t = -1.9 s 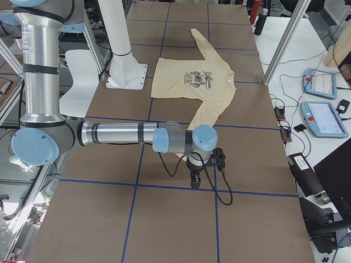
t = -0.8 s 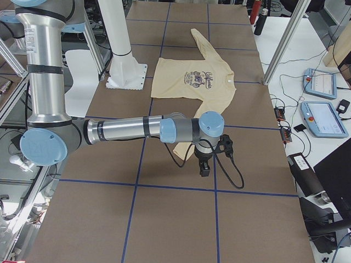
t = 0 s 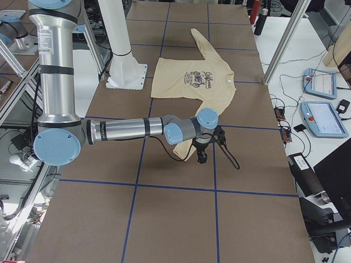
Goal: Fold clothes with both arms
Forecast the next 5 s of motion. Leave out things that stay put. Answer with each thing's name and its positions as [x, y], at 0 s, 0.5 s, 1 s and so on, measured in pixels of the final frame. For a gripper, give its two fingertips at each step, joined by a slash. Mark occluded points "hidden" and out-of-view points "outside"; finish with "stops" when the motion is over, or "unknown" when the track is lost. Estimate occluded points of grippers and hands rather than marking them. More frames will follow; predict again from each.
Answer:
robot's right gripper: [195, 145]/[200, 160] [187, 145]/[192, 159] [183, 147]/[188, 161] [182, 149]/[187, 163] [183, 152]/[186, 163] [183, 154]/[186, 164] [184, 158]/[185, 160] [185, 155]/[185, 155] [191, 133]/[191, 133] [201, 100]/[201, 101] [210, 68]/[210, 68]

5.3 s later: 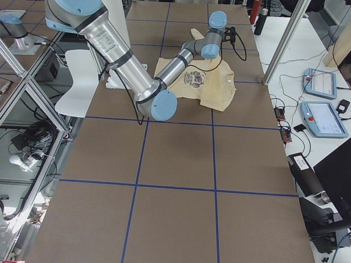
robot's left gripper: outside outside outside outside outside outside [205, 9]/[205, 13] [199, 22]/[200, 25] [193, 26]/[194, 30] [191, 28]/[192, 32] [192, 30]/[192, 31]
robot's right gripper: [214, 51]/[214, 51] [213, 49]/[213, 49] [213, 58]/[213, 58] [215, 53]/[215, 54] [214, 46]/[215, 53] [214, 44]/[214, 54] [210, 53]/[210, 62] [200, 68]/[200, 78] [196, 74]/[196, 83] stops

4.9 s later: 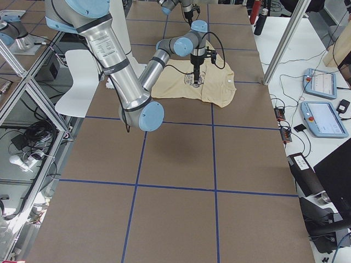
robot's left gripper: [192, 30]/[192, 31] [192, 31]/[192, 31] [191, 31]/[191, 31] [193, 30]/[193, 30] [202, 33]/[202, 33] [211, 35]/[211, 35] [209, 55]/[209, 55] [209, 74]/[209, 74] [200, 86]/[202, 85] [197, 84]/[201, 83] [194, 70]/[198, 69]
robot's right gripper: [196, 74]/[196, 84] [196, 75]/[196, 85] [194, 79]/[194, 89] [192, 88]/[192, 98] [191, 100]/[193, 110] [191, 106]/[193, 116] [191, 106]/[193, 117] [192, 106]/[194, 117] [192, 106]/[195, 116] [192, 104]/[195, 114] [192, 98]/[193, 109]

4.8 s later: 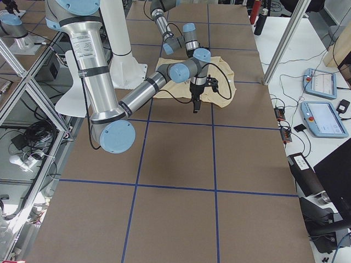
robot's left gripper: [196, 78]/[200, 77] [191, 65]/[196, 64] [186, 54]/[189, 55] [184, 49]/[186, 50] [183, 48]/[185, 49] [183, 48]/[185, 49] [183, 48]/[185, 49] [183, 48]/[185, 49] [183, 48]/[185, 49] [183, 48]/[185, 49] [179, 48]/[181, 50]
robot's right gripper: [193, 102]/[195, 112] [186, 95]/[187, 106] [169, 93]/[167, 104] [154, 91]/[152, 101] [151, 90]/[148, 100] [150, 91]/[148, 100] [153, 92]/[151, 99] [153, 93]/[151, 100] [152, 94]/[151, 99] [153, 94]/[153, 94] [156, 89]/[156, 90]

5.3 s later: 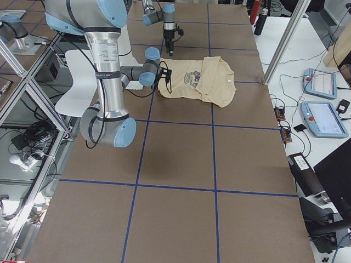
yellow long-sleeve shirt: [196, 80] [196, 80] [196, 80] [196, 80] [196, 80] [196, 80] [196, 80] [196, 80] [195, 79] [194, 79] [189, 78]
robot's left gripper: [168, 54]/[171, 56] [158, 58]/[160, 62] [158, 57]/[161, 63] [159, 57]/[161, 63] [159, 58]/[161, 63] [159, 59]/[161, 63] [159, 59]/[161, 62] [160, 61]/[160, 61] [160, 57]/[160, 57] [156, 55]/[156, 55] [145, 55]/[145, 55]
robot's right gripper: [156, 89]/[156, 89] [157, 88]/[157, 88] [157, 87]/[157, 87] [158, 87]/[157, 87] [158, 88]/[157, 88] [158, 88]/[158, 88] [158, 88]/[158, 88] [158, 88]/[158, 88] [158, 87]/[158, 87] [153, 86]/[153, 87] [141, 85]/[141, 86]

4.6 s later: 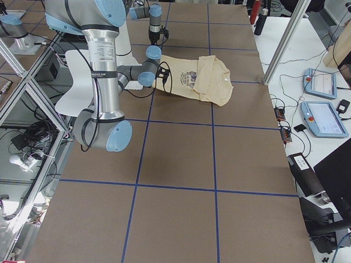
yellow long-sleeve shirt: [194, 78] [188, 78] [192, 79] [196, 79] [199, 79] [202, 80] stops
robot's left gripper: [153, 55]/[153, 55] [145, 55]/[145, 55] [156, 51]/[156, 51] [174, 44]/[174, 44] [188, 42]/[188, 42] [196, 38]/[196, 38] [204, 46]/[204, 46] [207, 53]/[207, 53] [206, 57]/[206, 57] [209, 58]/[209, 58] [211, 58]/[211, 58]
robot's right gripper: [150, 86]/[150, 86] [141, 85]/[141, 86] [158, 83]/[158, 83] [179, 78]/[179, 78] [195, 76]/[195, 76] [208, 76]/[208, 76] [217, 80]/[216, 80] [216, 87]/[216, 88] [215, 90]/[215, 91] stops

